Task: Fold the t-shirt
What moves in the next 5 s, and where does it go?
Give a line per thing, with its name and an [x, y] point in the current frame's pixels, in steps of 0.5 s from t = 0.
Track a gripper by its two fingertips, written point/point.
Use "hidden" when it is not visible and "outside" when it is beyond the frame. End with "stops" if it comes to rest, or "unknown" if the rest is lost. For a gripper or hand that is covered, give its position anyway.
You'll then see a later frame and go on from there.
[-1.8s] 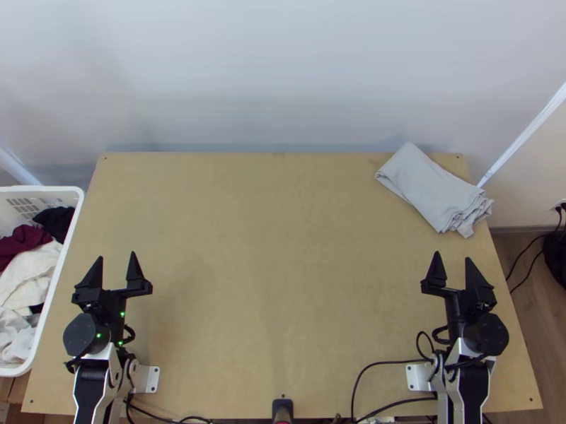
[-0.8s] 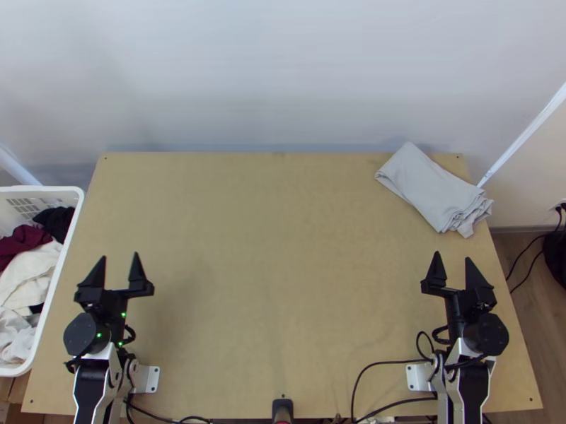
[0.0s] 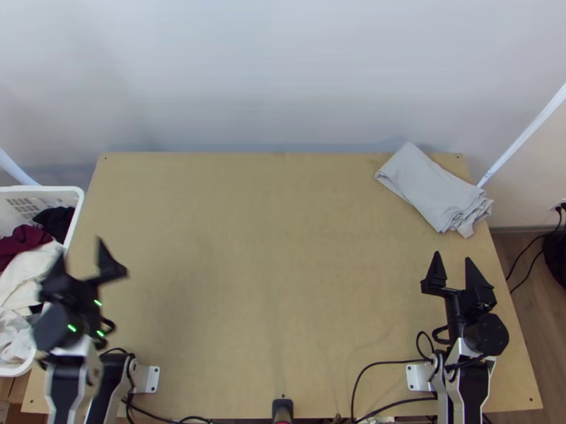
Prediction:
cream t-shirt with orange print: [27, 278] [27, 278] [27, 278] [26, 278] [22, 276] [10, 279] [4, 268] [25, 231] [107, 202] [203, 214] [272, 242]
robot's left gripper: [80, 236]/[80, 236] outside [9, 265]/[9, 265] [20, 272]/[20, 272] [12, 270]/[12, 270] outside outside outside [27, 110]/[27, 110] [192, 160]/[192, 160] [308, 215]/[308, 215]

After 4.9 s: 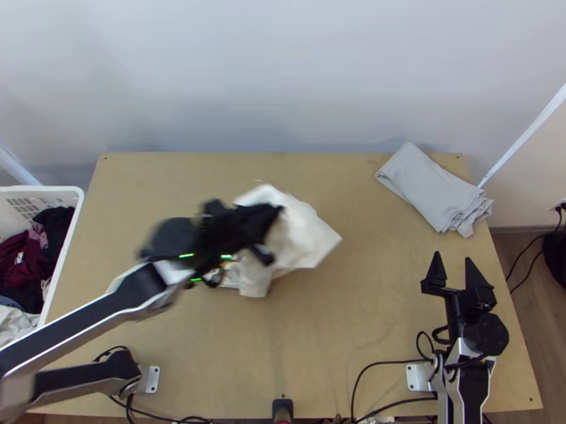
cream t-shirt with orange print: [270, 243] [279, 240] [285, 238] [285, 238] [285, 238] [285, 238] [285, 238] [284, 238] [260, 231] [245, 227] [259, 231]
robot's left gripper: [293, 205]/[293, 205] [350, 212]/[350, 212] [366, 193]/[366, 193] [318, 162]/[318, 162] [246, 193]/[246, 193] [196, 233]/[196, 233] [188, 240]/[188, 240] [196, 244]/[196, 244] [163, 192]/[163, 192] [189, 170]/[229, 180] [280, 202]/[313, 219]

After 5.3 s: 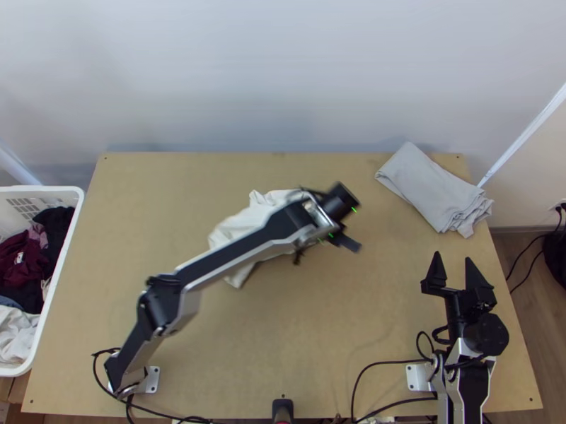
cream t-shirt with orange print: [267, 234] [287, 246] stops
robot's left gripper: [326, 220]/[358, 241] [374, 259]/[374, 259] [381, 263]/[381, 263] [323, 175]/[323, 175] [170, 120]/[170, 120] [157, 145]/[157, 145] [159, 150]/[159, 150] [145, 150]/[145, 150] [136, 160]/[136, 160] [130, 164]/[130, 164] [128, 165]/[128, 165]
robot's right gripper: [453, 253]/[453, 253] [453, 253]/[453, 253] [453, 253]/[453, 253] [453, 253]/[453, 253] [448, 253]/[448, 253] [433, 252]/[433, 252] [406, 216]/[406, 216] [330, 194]/[330, 194] [284, 229]/[284, 229] [280, 230]/[280, 230] [290, 219]/[290, 219]

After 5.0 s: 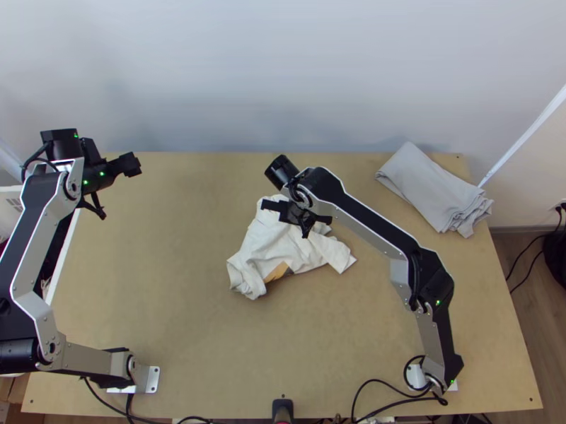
cream t-shirt with orange print: [283, 244] [284, 245] [284, 247] [284, 248] [273, 223] [254, 182] [244, 173] [244, 213] [245, 253] [246, 277] [246, 277]
robot's left gripper: [128, 165]/[128, 165] [178, 166]/[178, 166] [225, 177]/[225, 177] [276, 199]/[276, 199] [280, 206]/[280, 206] [242, 133]/[242, 133] [198, 123]/[198, 123] [220, 243]/[220, 243] [203, 270]/[203, 270] [206, 193]/[206, 193] [229, 242]/[229, 242]
robot's right gripper: [290, 219]/[290, 219] [302, 218]/[302, 218] [319, 236]/[319, 236] [328, 244]/[328, 244] [334, 244]/[334, 244] [339, 212]/[339, 212] [344, 203]/[344, 203] [344, 257]/[344, 257] [346, 273]/[346, 273] [342, 273]/[342, 273] [339, 271]/[339, 271]

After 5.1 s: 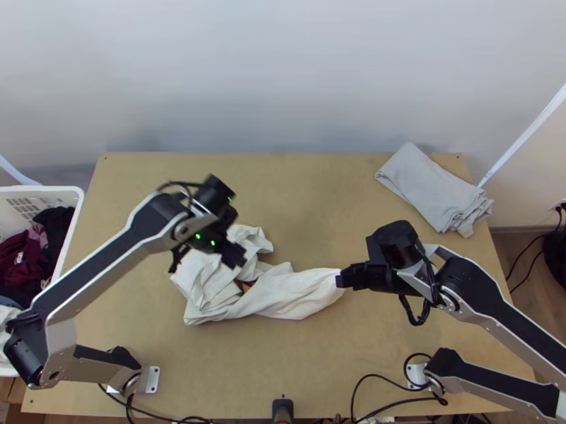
cream t-shirt with orange print: [246, 277] [246, 277] [245, 268] [244, 259] [243, 254] stops
robot's left gripper: [231, 252]/[231, 252] [231, 279]/[231, 279] [231, 276]/[231, 276] [218, 223]/[218, 223] [188, 200]/[188, 200] [192, 212]/[192, 212] [215, 276]/[215, 276] [234, 274]/[234, 274] [237, 261]/[237, 261] [232, 256]/[232, 256] [230, 251]/[230, 251]

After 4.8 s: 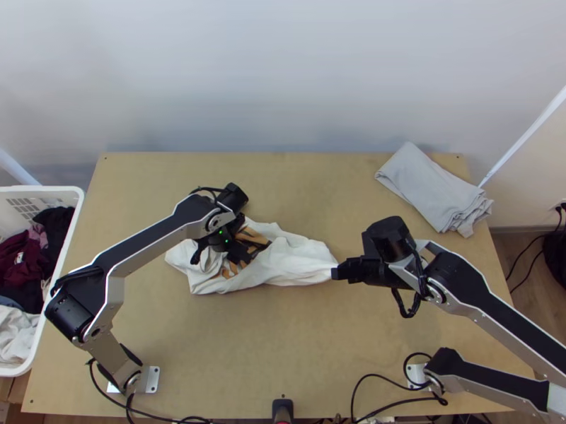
cream t-shirt with orange print: [242, 252] [242, 252] [242, 252] [242, 251] [246, 228] [253, 170] [254, 131] [253, 113] [252, 117] [271, 158] [270, 254]
robot's left gripper: [230, 252]/[230, 252] [231, 250]/[231, 250] [228, 252]/[228, 252] [223, 246]/[223, 246] [144, 157]/[181, 155] [95, 127]/[133, 113] [19, 66]/[62, 42] outside/[21, 32] outside outside outside
robot's right gripper: [337, 265]/[337, 265] [336, 264]/[336, 264] [336, 264]/[336, 264] [338, 261]/[338, 261] [363, 208]/[363, 208] [401, 105]/[401, 105] [432, 30]/[432, 30] [453, 22]/[453, 22] outside outside outside

